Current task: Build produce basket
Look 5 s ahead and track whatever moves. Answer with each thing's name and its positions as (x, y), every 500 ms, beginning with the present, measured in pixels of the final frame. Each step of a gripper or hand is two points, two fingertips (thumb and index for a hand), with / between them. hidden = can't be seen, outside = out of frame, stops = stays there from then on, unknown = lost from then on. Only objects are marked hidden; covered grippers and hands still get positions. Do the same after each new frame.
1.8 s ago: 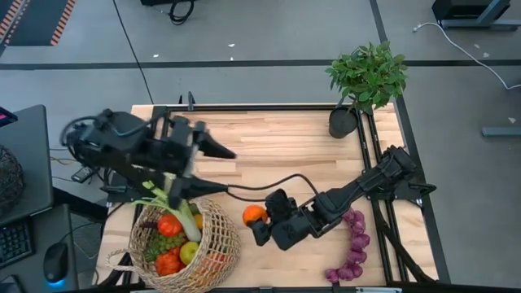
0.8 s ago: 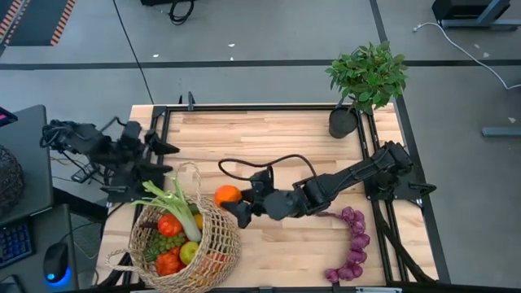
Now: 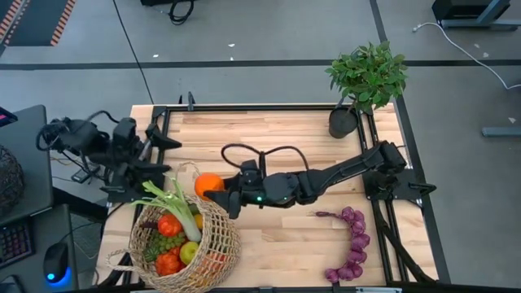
orange: (209, 186) (188, 204) (184, 220) (193, 231) (201, 238) (208, 243) stops
robot's left gripper: (184, 147)/(174, 169) (182, 149)/(167, 169) (194, 177)/(182, 199) (192, 198)/(182, 220) (192, 196)/(182, 219) (196, 182)/(189, 204) (201, 179)/(191, 200) (203, 166)/(199, 183) (215, 157)/(219, 169) (224, 162)/(231, 176) (225, 155)/(233, 168)
robot's right gripper: (205, 192)/(213, 183) (182, 207)/(188, 191) (178, 225)/(184, 209) (177, 221)/(184, 203) (209, 212)/(219, 192) (261, 212)/(272, 193) (288, 217)/(296, 197) (301, 193)/(312, 175) (335, 214)/(342, 199) (334, 220)/(339, 204) (329, 227)/(334, 212)

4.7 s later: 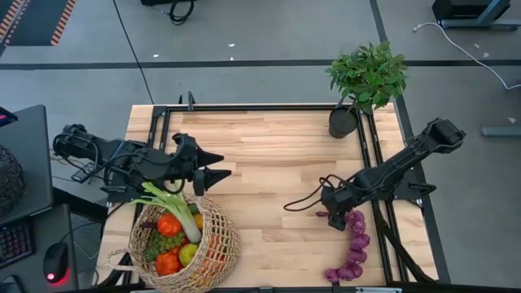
string of purple onions: (352, 245) (352, 245) (354, 250) (347, 254) (339, 257) (333, 260) stops
robot's left gripper: (225, 158)/(232, 172) (227, 160)/(233, 174) (227, 164)/(232, 178) (227, 163)/(232, 178) (227, 163)/(232, 179) (227, 165)/(232, 180) (227, 165)/(232, 181) (228, 166)/(232, 182) (228, 167)/(232, 183) (228, 169)/(231, 186) (228, 176)/(229, 194)
robot's right gripper: (331, 222)/(336, 206) (329, 227)/(336, 213) (333, 227)/(337, 221) (311, 226)/(311, 226) (304, 212)/(304, 212) (320, 237)/(323, 232) (338, 254)/(341, 248) (336, 248)/(340, 241) (334, 251)/(336, 242) (334, 258)/(342, 247) (332, 262)/(347, 250)

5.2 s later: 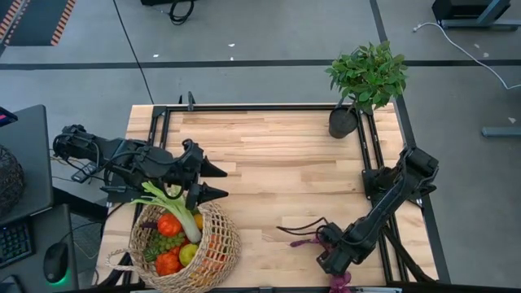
string of purple onions: (333, 260) (333, 264) (331, 264) (312, 248) (287, 216) (268, 198) (264, 187) (262, 184) (262, 183) (255, 175) (233, 165)
robot's left gripper: (228, 176)/(229, 194) (228, 175)/(229, 193) (230, 168)/(232, 185) (231, 166)/(233, 184) (233, 152)/(230, 175) (230, 142)/(231, 171) (245, 131)/(253, 158) (250, 129)/(259, 150) (254, 138)/(255, 142) (244, 134)/(244, 136) (218, 119)/(218, 121)
robot's right gripper: (331, 262)/(347, 251) (328, 259)/(342, 250) (327, 250)/(335, 245) (314, 236)/(322, 232) (288, 201)/(294, 199) (269, 178)/(273, 176) (265, 164)/(269, 162) (265, 164)/(269, 162) (265, 165)/(268, 164) (263, 162)/(266, 159) (262, 182)/(265, 174)

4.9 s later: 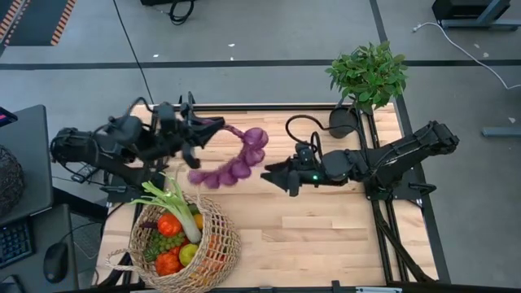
string of purple onions: (235, 160) (219, 188) (185, 217) (178, 232) (174, 238) (177, 236) stops
robot's left gripper: (226, 119)/(226, 120) (189, 140)/(189, 142) (181, 172)/(181, 174) (164, 207)/(163, 208) (172, 198)/(171, 202) (179, 221)/(175, 237) (211, 155)/(213, 172) (202, 116)/(203, 118) (182, 124)/(182, 125) (171, 134)/(171, 134) (186, 144)/(186, 144)
robot's right gripper: (262, 175)/(265, 168) (269, 180)/(272, 171) (294, 129)/(297, 124) (303, 119)/(306, 117) (300, 149)/(300, 144) (291, 181)/(294, 172) (288, 152)/(296, 141) (304, 122)/(311, 115) (319, 129)/(319, 129) (327, 135)/(327, 135) (324, 147)/(323, 147)

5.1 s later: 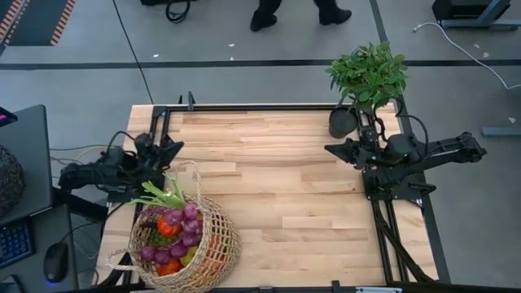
robot's left gripper: (186, 144)/(186, 144) (197, 152)/(197, 152) (204, 163)/(204, 164) (206, 166)/(206, 168) stops
robot's right gripper: (324, 146)/(324, 146) (328, 146)/(328, 146) (325, 154)/(325, 153) (323, 160)/(323, 160) (327, 166)/(327, 166) (327, 175)/(327, 175) stops

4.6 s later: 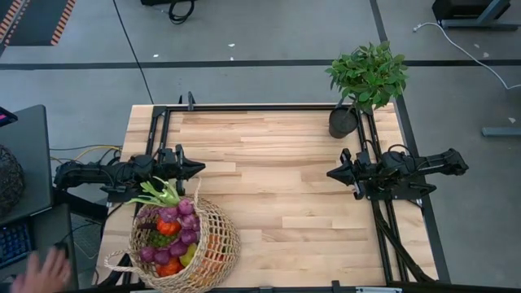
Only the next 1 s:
human hand: (17, 278)/(34, 254) (26, 276)/(40, 254) (34, 275)/(46, 253)

